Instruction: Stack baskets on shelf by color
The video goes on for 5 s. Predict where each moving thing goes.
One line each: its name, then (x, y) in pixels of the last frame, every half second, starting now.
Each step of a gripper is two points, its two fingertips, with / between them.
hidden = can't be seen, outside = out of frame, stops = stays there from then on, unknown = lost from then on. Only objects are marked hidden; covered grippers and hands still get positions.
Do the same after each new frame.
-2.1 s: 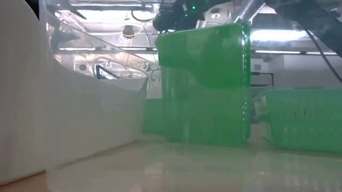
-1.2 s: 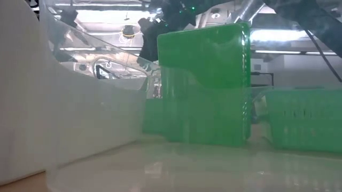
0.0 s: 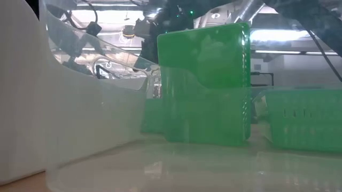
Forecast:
clear plastic bin: (134, 99) (134, 99) (134, 99) (134, 99) (134, 99) (133, 98) (132, 97) (131, 91) (130, 89) (128, 97) (128, 99)
robot's right gripper: (132, 71)/(132, 72) (125, 80)/(127, 80) (133, 55)/(135, 56) (141, 75)/(144, 75) (145, 79)/(147, 79) (147, 87)/(149, 87) (146, 88)/(149, 88) (150, 91)/(153, 91) (150, 88)/(153, 89) (151, 57)/(151, 57) (146, 62)/(145, 58)

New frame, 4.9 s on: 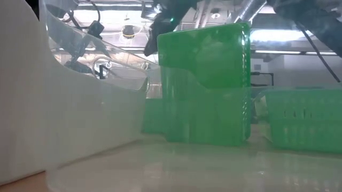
robot's right gripper: (144, 57)/(144, 53) (148, 79)/(147, 73) (147, 79)/(147, 77) (149, 75)/(149, 75) (151, 77)/(150, 75) (166, 54)/(168, 53) (191, 70)/(191, 70) (185, 90)/(185, 90) (167, 77)/(168, 77) (138, 63)/(139, 63) (140, 82)/(140, 82)

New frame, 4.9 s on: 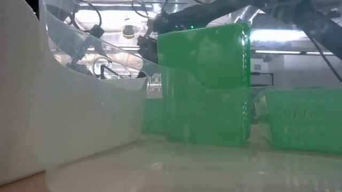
robot's left gripper: (101, 75)/(112, 62) (99, 75)/(111, 62) (85, 62)/(91, 59) (100, 77)/(100, 77) (111, 90)/(111, 90) (116, 89)/(116, 89) (116, 91)/(116, 91) (116, 92)/(116, 92) (110, 90)/(110, 90) stops
robot's right gripper: (137, 80)/(138, 80) (146, 77)/(146, 77) (146, 73)/(147, 73) (147, 74)/(147, 74) (147, 74)/(147, 74) (170, 81)/(170, 81) (171, 84)/(171, 84) (160, 73)/(161, 73) (171, 86)/(171, 86) (161, 87)/(161, 87) (158, 84)/(158, 84)

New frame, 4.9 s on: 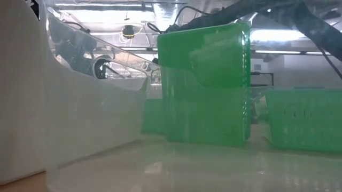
clear plastic bin: (198, 107) (198, 107) (198, 107) (198, 107) (198, 107) (198, 107) (198, 107) (198, 107) (183, 86) (164, 59) (146, 33)
robot's left gripper: (109, 92)/(109, 92) (110, 92)/(110, 92) (106, 90)/(106, 90) (89, 64)/(89, 64) (74, 44)/(74, 44) (70, 47)/(77, 37) (68, 48)/(76, 38) (67, 49)/(76, 39) (67, 50)/(76, 40) (69, 49)/(77, 39) (67, 51)/(76, 42)
robot's right gripper: (161, 86)/(161, 86) (156, 81)/(156, 81) (158, 68)/(158, 68) (170, 50)/(171, 53) (199, 14)/(201, 26) outside outside/(272, 39) (267, 110)/(264, 117) (295, 75)/(295, 76) outside (162, 36)/(162, 36)

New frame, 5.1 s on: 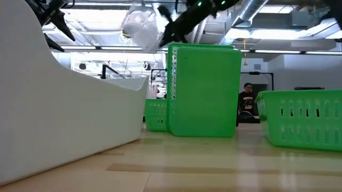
clear plastic bin: (142, 28) (139, 42) (136, 57) (136, 57) (135, 60) (132, 64) (127, 65) (122, 66) stops
robot's left gripper: (66, 51)/(76, 42) (65, 52)/(75, 43) (64, 52)/(74, 44) (64, 52)/(74, 45) (64, 52)/(74, 45) (64, 52)/(74, 45) (64, 52)/(74, 45) (68, 49)/(77, 41) (71, 54)/(81, 46) (73, 55)/(83, 47) (74, 56)/(84, 49)
robot's right gripper: (157, 45)/(157, 45) (149, 62)/(149, 62) (154, 71)/(154, 71) (154, 71)/(154, 71) (153, 69)/(155, 71) (152, 68)/(155, 71) (147, 63)/(152, 67) (140, 67)/(144, 72) (141, 68)/(145, 72) (141, 66)/(144, 70) (143, 69)/(146, 71)

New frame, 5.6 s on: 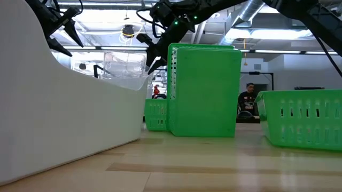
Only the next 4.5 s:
clear plastic bin: (125, 66) (124, 68) (126, 78) stops
green plastic basket: (203, 90) (203, 90) (203, 90) (203, 90) (203, 90) (203, 90) (202, 70) (196, 37) (178, 70) (169, 89)
robot's left gripper: (74, 56)/(84, 48) (74, 56)/(84, 48) (76, 54)/(86, 46) (82, 50)/(90, 40) (81, 50)/(89, 41) (80, 51)/(88, 42) (80, 52)/(88, 42) stops
robot's right gripper: (146, 71)/(149, 73) (142, 70)/(147, 74) (140, 64)/(150, 74) (170, 29)/(180, 42) (215, 1)/(207, 26) (211, 47)/(204, 66) (214, 46)/(212, 52) outside (174, 60)/(174, 60) (165, 83)/(165, 83)

